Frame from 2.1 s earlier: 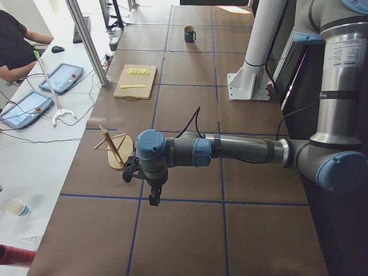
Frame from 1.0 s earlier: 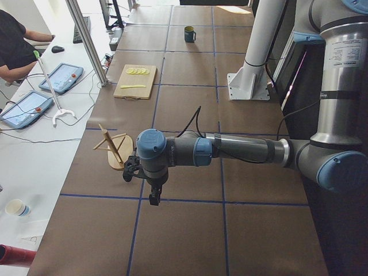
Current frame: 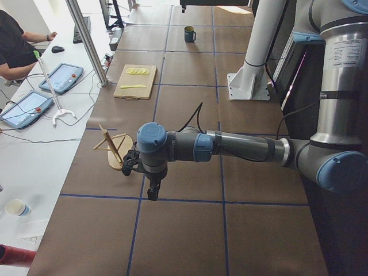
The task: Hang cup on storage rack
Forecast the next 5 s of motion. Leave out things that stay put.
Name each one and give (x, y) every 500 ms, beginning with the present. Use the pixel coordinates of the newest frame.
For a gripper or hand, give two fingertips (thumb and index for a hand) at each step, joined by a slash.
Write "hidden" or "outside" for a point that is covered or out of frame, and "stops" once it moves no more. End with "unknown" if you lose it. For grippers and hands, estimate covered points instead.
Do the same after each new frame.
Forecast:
dark teal mug: (190, 34) (190, 34) (190, 34) (190, 34) (189, 33) (188, 31) (181, 28) (182, 45) (183, 62) (183, 76) (183, 79)
person's hand: (54, 34)/(57, 32) (55, 34)/(59, 30) (56, 33)/(61, 27) (56, 33)/(61, 27) (55, 35)/(59, 31) (54, 35)/(57, 33) (54, 34)/(57, 32) (54, 35)/(57, 33) (54, 35)/(57, 34) (53, 37)/(56, 36) (48, 43)/(51, 42)
robot's right gripper: (184, 14)/(185, 10) (186, 22)/(188, 18) (188, 26)/(190, 22) (189, 30)/(191, 26) (190, 31)/(191, 29) (190, 27)/(190, 26) (183, 24)/(183, 23) (187, 45)/(187, 44) (187, 68)/(188, 67) (188, 72)/(188, 71) (187, 72)/(188, 72)

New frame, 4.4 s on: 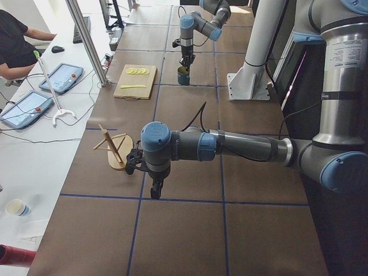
person's hand: (54, 36)/(57, 34) (49, 42)/(52, 41) (44, 48)/(47, 47) stops
robot's left gripper: (158, 195)/(163, 174) (158, 196)/(163, 175) (158, 196)/(163, 174) (157, 195)/(163, 173) (155, 187)/(161, 167) (166, 147)/(175, 132) (174, 111)/(186, 100) (175, 91)/(189, 84) (174, 90)/(186, 83) (176, 90)/(188, 84) (183, 89)/(195, 85)
robot's right gripper: (188, 71)/(188, 71) (188, 72)/(188, 72) (187, 73)/(188, 73) (185, 73)/(192, 70) (181, 68)/(191, 64) (177, 57)/(186, 54) (174, 45)/(180, 40) (172, 31)/(175, 26) (171, 25)/(174, 20) stops

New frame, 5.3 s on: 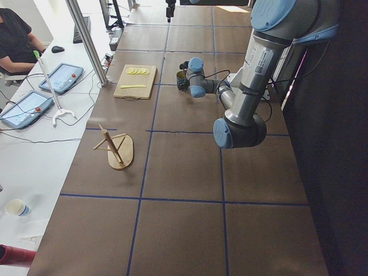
dark teal mug: (182, 81) (182, 81) (182, 81) (182, 81) (182, 81) (182, 81) (182, 80) (180, 79) (170, 75) (160, 71) (142, 72)
robot's left gripper: (183, 90)/(195, 86) (182, 89)/(194, 85) (182, 87)/(193, 83) (183, 86)/(190, 84) (183, 86)/(189, 84) (183, 87)/(189, 85) (184, 86)/(189, 85) (185, 86)/(188, 85) (185, 83)/(188, 81) (172, 78)/(175, 76) (150, 77)/(151, 74)

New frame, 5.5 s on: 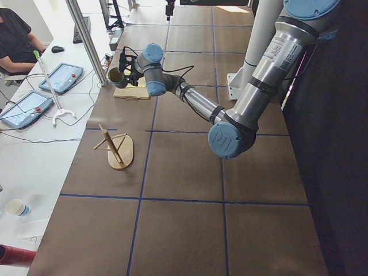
dark teal mug: (118, 78) (110, 80) (103, 87) (95, 95) (92, 105) (92, 111) (93, 113) (94, 116) (95, 118) (97, 119) (101, 121)
robot's left gripper: (131, 81)/(132, 78) (124, 81)/(122, 77) (117, 79)/(114, 75) (108, 88)/(105, 86) (103, 99)/(100, 97) (102, 103)/(99, 102) (104, 105)/(101, 104) (105, 108)/(102, 106) (106, 110)/(102, 109) (108, 111)/(104, 110) (111, 114)/(107, 113)

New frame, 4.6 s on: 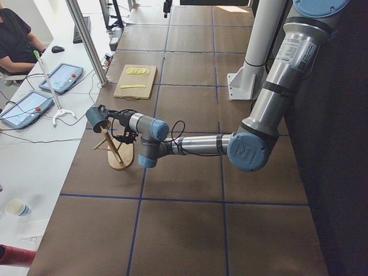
dark teal mug: (98, 120) (101, 121) (102, 124) (102, 126) stops
person's hand: (44, 48)/(47, 47) (44, 48)/(47, 47) (43, 49)/(43, 50) (41, 50)/(39, 52) outside outside outside outside outside (45, 47)/(48, 46) (45, 47)/(48, 46)
robot's left gripper: (108, 111)/(105, 111) (111, 114)/(107, 113) (112, 117)/(108, 117) (112, 119)/(109, 119) (114, 121)/(108, 120) (119, 119)/(104, 119) (123, 111)/(107, 109) (125, 111)/(111, 101) (114, 133)/(108, 112) (105, 156)/(107, 134) (125, 188)/(132, 168)
robot's right gripper: (166, 18)/(169, 14) (166, 18)/(169, 13) (166, 18)/(169, 13) (165, 18)/(168, 13) (165, 18)/(168, 13) (165, 18)/(168, 13) (165, 18)/(168, 13) (165, 17)/(169, 12) (167, 16)/(170, 11) (167, 14)/(170, 9) (169, 12)/(171, 5)

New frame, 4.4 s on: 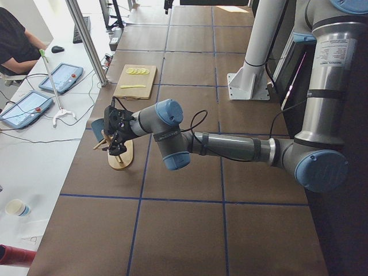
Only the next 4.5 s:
robot's left gripper: (104, 150)/(105, 128) (120, 182)/(126, 163) (148, 203)/(155, 183) (155, 207)/(163, 186) (158, 210)/(165, 189) (158, 209)/(164, 188) stops
robot's right gripper: (167, 15)/(171, 9) (168, 13)/(170, 6) (175, 7)/(175, 1) (182, 3)/outside (183, 5)/(182, 0) (183, 6)/(184, 3) (184, 6)/(185, 3) (183, 2)/outside stops

